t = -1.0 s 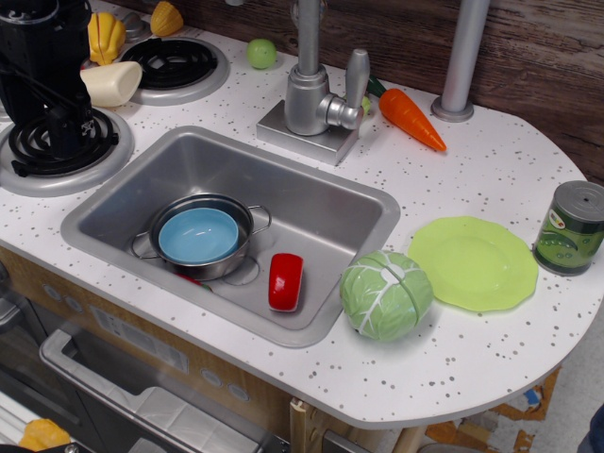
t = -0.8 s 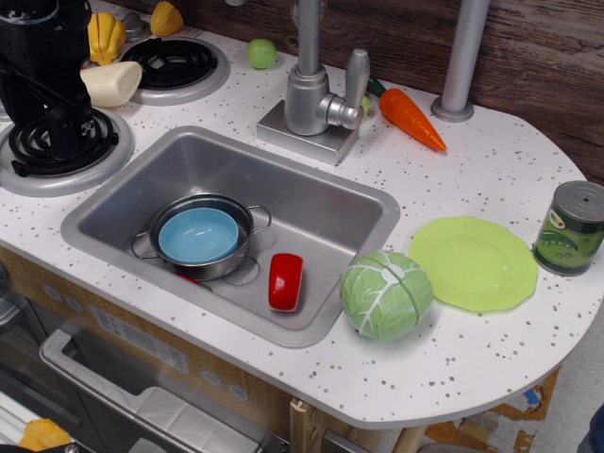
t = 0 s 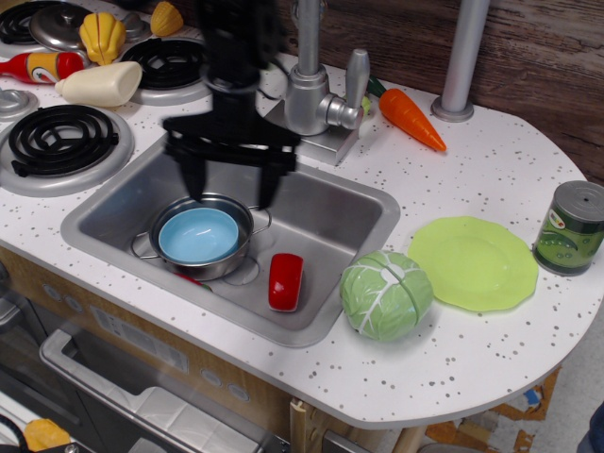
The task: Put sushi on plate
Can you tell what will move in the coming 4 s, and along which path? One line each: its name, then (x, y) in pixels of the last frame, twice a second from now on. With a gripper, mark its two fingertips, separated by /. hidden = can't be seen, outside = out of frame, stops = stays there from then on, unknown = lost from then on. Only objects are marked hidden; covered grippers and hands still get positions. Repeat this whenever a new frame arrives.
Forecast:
red and white sushi piece: (285, 282) (285, 282) (285, 282) (278, 283) (269, 282) (294, 207) (370, 159) (430, 189) (483, 208)
black robot gripper: (196, 199)/(264, 208) (244, 237)/(305, 237) (254, 264)/(311, 260) (249, 287)/(302, 285) (245, 296)/(291, 294) (270, 222)/(317, 225) (341, 175)/(392, 179) (399, 205)/(453, 210) (451, 222)/(508, 227)

